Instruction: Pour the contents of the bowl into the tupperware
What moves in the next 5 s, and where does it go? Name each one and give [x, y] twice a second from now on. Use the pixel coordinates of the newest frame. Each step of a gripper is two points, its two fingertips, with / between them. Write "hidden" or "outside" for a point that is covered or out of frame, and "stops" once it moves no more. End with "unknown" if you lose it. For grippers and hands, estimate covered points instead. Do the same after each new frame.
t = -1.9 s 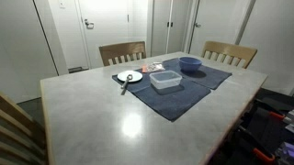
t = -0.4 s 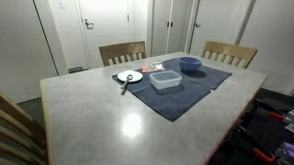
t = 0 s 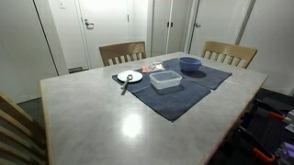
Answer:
gripper: outside outside outside/[206, 1] outside/[201, 3] outside/[200, 3] [204, 2]/[198, 3] [203, 7]/[200, 3] [211, 14]/[209, 9] [219, 17]/[215, 14] [225, 24]/[220, 21] [222, 34]/[214, 34]

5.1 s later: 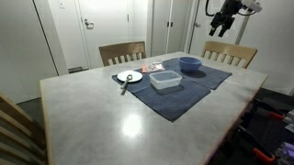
blue bowl: [190, 64] [190, 64] [190, 64] [190, 64] [190, 64] [190, 64] [190, 64] [190, 64] [191, 63] [190, 60] [189, 57]
gripper: [220, 36]/[212, 35] [218, 37]/[210, 36] [216, 44]/[207, 42] [213, 51]/[204, 50] [209, 59]/[200, 59] [205, 60]/[196, 61] [204, 64]/[195, 64] [201, 65]/[197, 66] [198, 63]/[198, 64] [198, 62]/[197, 63] [196, 60]/[196, 60]

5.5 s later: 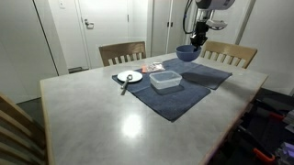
blue bowl: [188, 53] [184, 49] [181, 48] [179, 49] [175, 51] [169, 54] [171, 56] [175, 58] [179, 58] [181, 59] [183, 59]
gripper: [196, 52]/[195, 52] [193, 47]/[192, 47] [188, 46]/[187, 46] [188, 46]/[187, 47] [185, 49]/[184, 49] [180, 51]/[179, 51] [183, 53]/[182, 53] [188, 53]/[187, 54] [192, 54]/[192, 54] stops

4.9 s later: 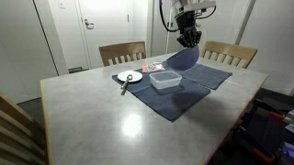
blue bowl: [183, 59] [182, 57] [181, 53] [180, 56] [180, 58] [182, 57] [184, 54] [185, 53] [185, 52] [184, 53] [183, 55]
gripper: [194, 54]/[194, 54] [192, 53]/[191, 53] [191, 49]/[190, 50] [189, 53]/[189, 53] [189, 55]/[188, 55] [190, 55]/[189, 55] [191, 52]/[191, 52] [192, 50]/[191, 50] [192, 50]/[192, 50] [188, 50]/[187, 50] [187, 51]/[187, 51]

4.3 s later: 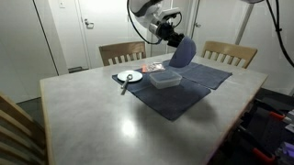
blue bowl: [184, 53] [183, 55] [184, 55] [186, 55] [187, 55] [188, 52] [189, 49] [187, 46] [185, 46] [184, 45] [182, 43]
small brown food pieces: hidden hidden hidden hidden hidden hidden hidden [183, 57] [182, 58] [174, 70] [168, 81]
gripper: [189, 50]/[189, 50] [187, 51]/[186, 51] [188, 49]/[188, 50] [189, 48]/[188, 49] [189, 46]/[188, 47] [188, 44]/[188, 44] [188, 40]/[188, 41] [185, 37]/[185, 37] [182, 37]/[182, 37] [180, 36]/[180, 36] [177, 33]/[178, 34]

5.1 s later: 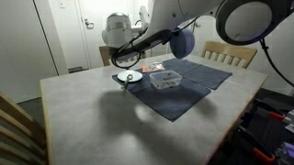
blue bowl: [182, 43] [181, 43] [180, 41] [182, 38] [182, 38] [181, 39] [169, 41] [160, 42] [160, 43] [163, 42] [170, 42]
gripper: [177, 33]/[177, 34] [176, 32]/[176, 33] [175, 31]/[175, 32] [179, 28]/[179, 29] [184, 30]/[184, 31] [185, 34]/[185, 34] [177, 36]/[176, 36] [169, 39]/[168, 39] [172, 40]/[171, 40] [173, 40]/[173, 40] [179, 39]/[179, 39]

